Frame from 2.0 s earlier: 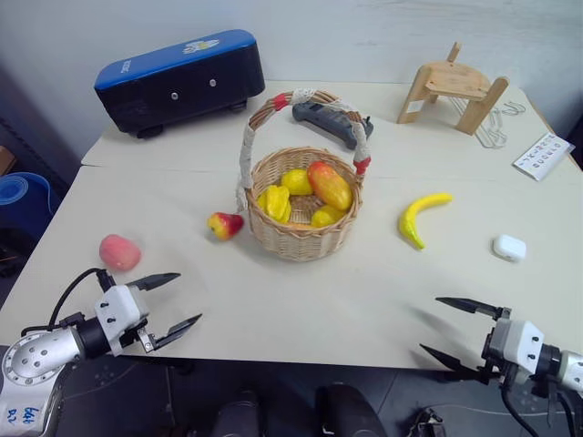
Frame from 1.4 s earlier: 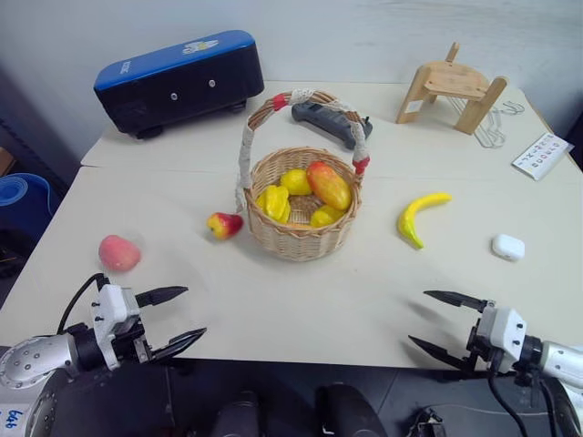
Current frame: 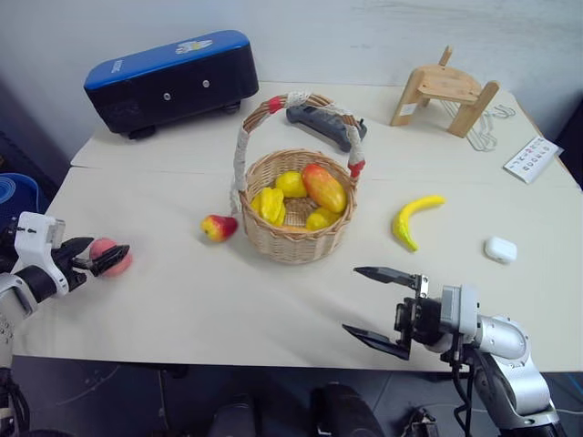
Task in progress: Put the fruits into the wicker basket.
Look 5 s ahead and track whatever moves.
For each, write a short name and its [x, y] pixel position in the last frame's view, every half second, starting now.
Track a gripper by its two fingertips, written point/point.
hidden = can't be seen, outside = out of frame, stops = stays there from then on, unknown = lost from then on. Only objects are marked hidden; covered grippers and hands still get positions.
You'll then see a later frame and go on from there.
pink peach: [110, 257] [130, 251] [313, 179] [304, 208] [307, 206] [309, 203] [312, 201] [314, 202] [317, 203] stops
red and yellow pear: [219, 228] [225, 226] [230, 224] [230, 224] [231, 222] [232, 221] [234, 219] [265, 205] [296, 191] [317, 185] [322, 196]
yellow banana: [411, 216] [416, 218] [423, 217] [423, 216] [424, 216] [425, 216] [427, 217] [430, 218] [434, 220] [438, 223] [438, 223]
wicker basket: [297, 198] [303, 198] [309, 196] [309, 195] [310, 194] [312, 194] [314, 194] [318, 194] [322, 194] stops
left gripper: [94, 239]/[130, 246] [123, 237]/[148, 245] [314, 157]/[334, 189] [312, 154]/[333, 195] [283, 171]/[303, 207] [253, 188]/[272, 218] [233, 206]/[250, 232] [262, 194]/[280, 219] [291, 182]/[311, 206] [306, 169]/[328, 201] [275, 183]/[293, 222]
right gripper: [353, 269]/[342, 325] [365, 258]/[346, 308] [442, 216]/[403, 247] [431, 221]/[393, 253] [407, 225]/[373, 263] [383, 229]/[354, 272] [364, 230]/[337, 279] [398, 232]/[364, 272] [431, 235]/[392, 265] [458, 235]/[413, 257] [451, 223]/[408, 236]

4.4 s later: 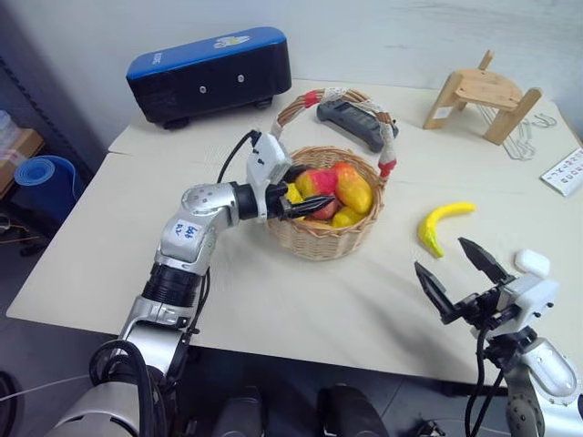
pink peach: [322, 203] [321, 202] [321, 201] [321, 200] [320, 200] [318, 200] [318, 200] [324, 200] [323, 198] [317, 199] [333, 203]
red and yellow pear: [316, 183] [321, 194] [326, 205] [329, 211] [328, 210] [327, 210] [327, 210] [331, 211] [331, 209] [325, 210] [335, 215]
yellow banana: [438, 223] [438, 223] [437, 222] [436, 222] [426, 221] [416, 220] [382, 217] [311, 178] [309, 200] [303, 200] [313, 204]
left gripper: [312, 167]/[335, 197] [281, 180]/[300, 218] [251, 193]/[264, 239] [235, 204]/[246, 255] [234, 206]/[245, 257] [233, 208]/[244, 259] [231, 208]/[243, 257] [226, 200]/[240, 249] [224, 198]/[240, 246] [223, 189]/[240, 237] [227, 191]/[244, 238]
right gripper: [459, 238]/[414, 261] [452, 225]/[409, 240] [445, 213]/[403, 219] [437, 210]/[402, 213] [433, 220]/[405, 227] [430, 230]/[409, 241] [405, 232]/[388, 250] [336, 189]/[319, 211] [357, 183]/[342, 219] [379, 148]/[359, 178] [363, 173]/[357, 180]

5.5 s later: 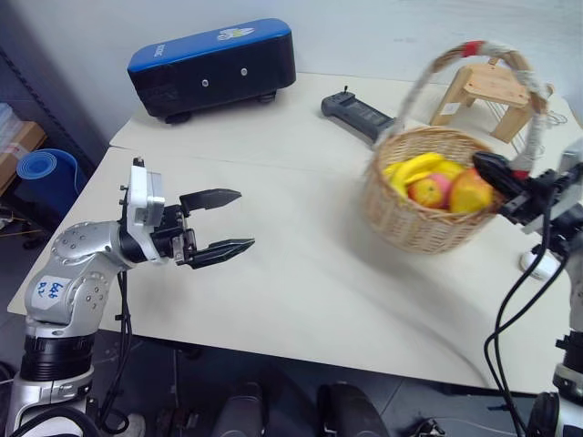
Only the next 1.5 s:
pink peach: [437, 190] [492, 207] [496, 209] [484, 207]
red and yellow pear: [425, 192] [475, 205] [480, 208] [467, 205]
yellow banana: [410, 172] [475, 184] [478, 187] [466, 184]
wicker basket: [442, 175] [492, 195] [496, 198] [486, 196]
left gripper: [242, 194]/[255, 240] [251, 189]/[261, 236] [240, 200]/[251, 246] [215, 249]/[229, 290]
right gripper: [477, 152]/[473, 159] [527, 183]/[520, 188] [572, 218]/[523, 239] [432, 270]/[417, 314]

